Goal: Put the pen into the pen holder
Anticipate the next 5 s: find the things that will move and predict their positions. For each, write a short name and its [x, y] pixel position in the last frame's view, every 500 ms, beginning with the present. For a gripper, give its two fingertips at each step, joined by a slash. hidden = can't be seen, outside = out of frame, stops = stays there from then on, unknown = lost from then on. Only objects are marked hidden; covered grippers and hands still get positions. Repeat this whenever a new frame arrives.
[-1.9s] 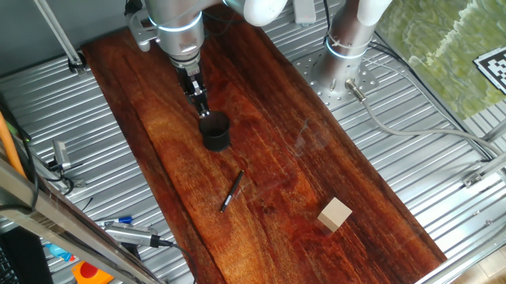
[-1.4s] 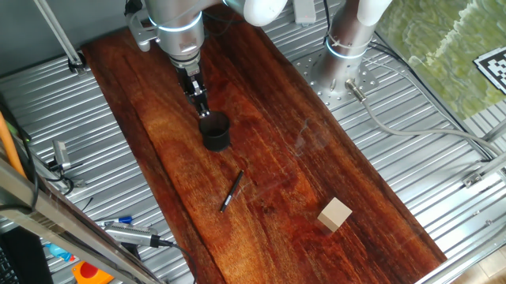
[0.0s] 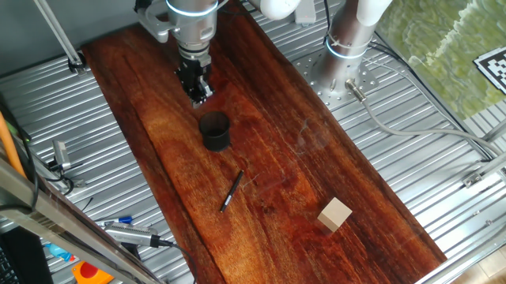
gripper: [197, 107]/[193, 103] [195, 105]/[195, 105] [195, 105]/[195, 105] [195, 105]/[195, 105] [195, 107]/[195, 107] [195, 107]/[195, 107] [195, 107]/[195, 107] [195, 107]/[195, 107] [196, 106]/[196, 106] [189, 110]/[189, 110] [189, 118]/[189, 118]

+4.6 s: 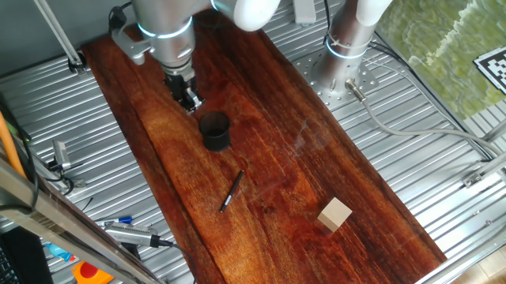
gripper: [189, 112]/[189, 112] [189, 118]/[189, 118] [186, 123]/[186, 123] [186, 124]/[186, 124] [187, 124]/[187, 124] [187, 124]/[187, 124] [187, 124]/[187, 124] [187, 124]/[187, 124] [187, 125]/[187, 125] [182, 146]/[182, 146] [188, 166]/[188, 166]

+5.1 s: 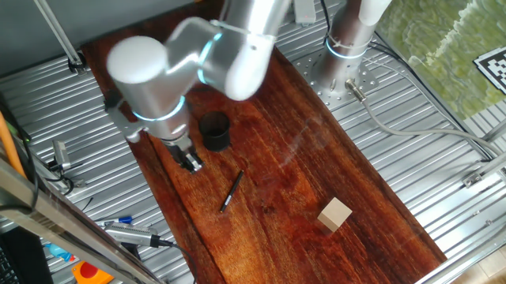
gripper: [190, 168]/[190, 168] [203, 176]/[203, 176] [213, 180]/[213, 180] [221, 181]/[221, 181] [221, 182]/[221, 182] [221, 182]/[221, 182] [221, 182]/[221, 182] [222, 181]/[222, 181] [221, 182]/[221, 182] [222, 183]/[222, 183] [229, 184]/[229, 184]

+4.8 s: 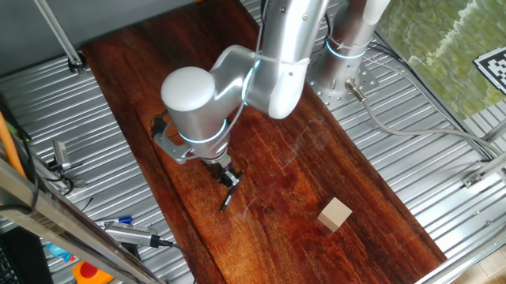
black pen: [232, 191] [232, 191] [232, 191] [234, 192] [236, 193] [237, 193] [237, 190] [236, 180] [235, 172] [235, 167] [234, 162]
gripper: [226, 183]/[226, 183] [234, 184]/[234, 184] [239, 188]/[233, 183] [241, 193]/[232, 185] [239, 193]/[234, 189] [239, 196]/[234, 192] [238, 194]/[236, 192] [238, 186]/[235, 184] [236, 171]/[233, 169] [236, 163]/[233, 162] [235, 159]/[233, 158]

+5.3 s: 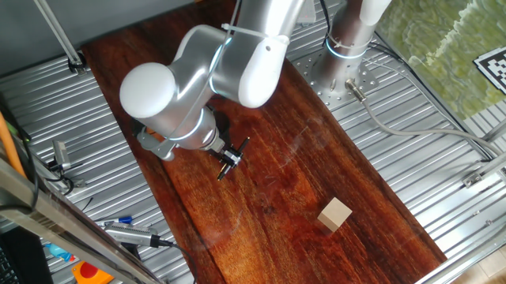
black pen: [234, 159] [235, 153] [235, 150] [235, 149] [230, 151] [223, 154] [216, 157] [212, 160] [210, 162] stops
gripper: [234, 160]/[231, 158] [235, 154]/[233, 152] [237, 150]/[234, 148] [235, 151]/[233, 149] [230, 153]/[228, 151] [222, 156]/[219, 155] [217, 158]/[214, 157] [214, 160]/[211, 159] [210, 163]/[207, 161] stops

